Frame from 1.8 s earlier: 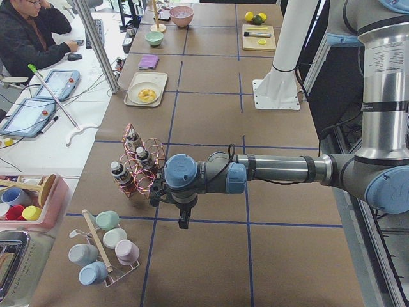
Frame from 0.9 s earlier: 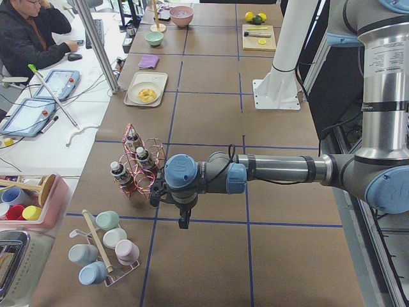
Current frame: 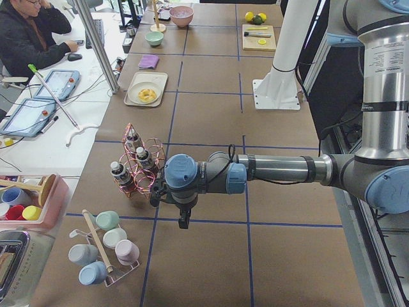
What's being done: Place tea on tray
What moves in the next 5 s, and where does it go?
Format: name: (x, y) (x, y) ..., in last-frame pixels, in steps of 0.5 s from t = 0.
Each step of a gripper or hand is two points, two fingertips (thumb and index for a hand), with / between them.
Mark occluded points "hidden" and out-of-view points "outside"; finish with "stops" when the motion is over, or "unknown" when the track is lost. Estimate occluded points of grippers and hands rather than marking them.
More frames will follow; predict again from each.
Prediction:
robot's left gripper: (186, 223)/(190, 199) (186, 222)/(190, 199) (178, 213)/(184, 190) (166, 191)/(172, 170) (163, 175)/(169, 153) (161, 163)/(166, 143) (155, 158)/(159, 140) (152, 152)/(157, 136) (150, 155)/(155, 140) (146, 155)/(152, 140) (142, 158)/(147, 143)

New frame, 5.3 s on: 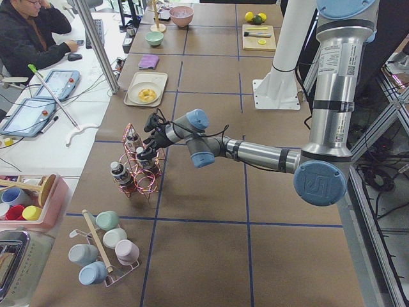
tea bottle with white cap: (147, 162) (147, 162) (147, 162) (146, 161) (145, 160) (144, 158) (143, 156) (143, 152) (144, 147) (147, 140) (160, 126)
robot's left gripper: (139, 157)/(145, 143) (137, 156)/(141, 145) (137, 157)/(141, 147) (136, 156)/(139, 147) (132, 151)/(135, 146) (131, 150)/(133, 144) (130, 148)/(132, 142) (131, 144)/(133, 138) (127, 141)/(129, 135) (132, 125)/(134, 119) (144, 110)/(146, 104)

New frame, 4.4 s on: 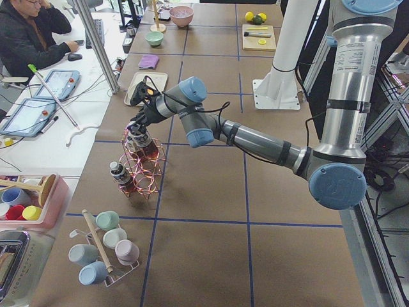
tea bottle with white cap: (144, 142) (157, 129) (170, 116) (183, 98) (192, 84) (193, 81) (195, 81) (196, 81) (196, 81) (197, 81) hidden
robot's left gripper: (130, 129)/(132, 122) (142, 112)/(144, 105) (158, 102)/(159, 97) (176, 82)/(177, 77) (184, 72)/(185, 68) (185, 70)/(186, 66) (187, 71)/(188, 66) (188, 71)/(189, 63) (189, 71)/(190, 59) (189, 66)/(191, 54) (186, 82)/(189, 70)

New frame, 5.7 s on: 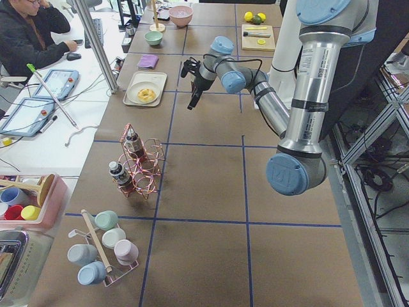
tea bottle with white cap: hidden (197, 81) (197, 81) (197, 81) (197, 81) (197, 81) (197, 81) (197, 81) (197, 81) (196, 79) (190, 74)
robot's left gripper: (190, 109)/(194, 97) (187, 139)/(194, 126) (179, 168)/(189, 153) (179, 179)/(188, 163) (180, 185)/(189, 168) (180, 188)/(189, 171) stops
robot's right gripper: (186, 3)/outside (186, 12)/(188, 8) (192, 33)/(194, 28) (197, 53)/(199, 46) (197, 63)/(198, 55) (194, 67)/(196, 60) (194, 69)/(195, 61) (194, 69)/(195, 63) stops

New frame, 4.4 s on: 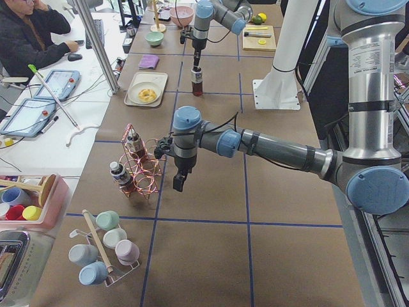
tea bottle with white cap: (197, 81) (191, 75) (185, 69) (178, 63) (165, 63) (153, 63) (152, 65) (151, 66) stops
hand on the right: (75, 44)/(78, 46) (71, 44)/(74, 46) (67, 44)/(70, 46) (63, 44)/(66, 47) outside outside outside outside outside outside outside
robot's right gripper: (195, 70)/(195, 64) (195, 70)/(195, 65) (194, 64)/(194, 61) (179, 50)/(179, 47) (159, 48)/(160, 45) (150, 51)/(151, 48) (148, 52)/(149, 49) (147, 53)/(148, 49) (147, 53)/(148, 50) (146, 54)/(148, 46) (152, 45)/(154, 38)

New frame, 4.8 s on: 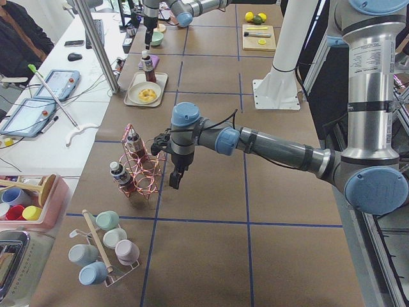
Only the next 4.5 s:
robot's left gripper: (176, 188)/(185, 171) (177, 190)/(186, 172) (180, 205)/(187, 185) (187, 218)/(190, 195) (194, 220)/(196, 197) stops
robot's right gripper: (148, 50)/(150, 42) (168, 34)/(169, 28) (188, 22)/(186, 15) (198, 7)/(195, 1) (202, 2)/outside (205, 2)/outside (205, 0)/outside stops

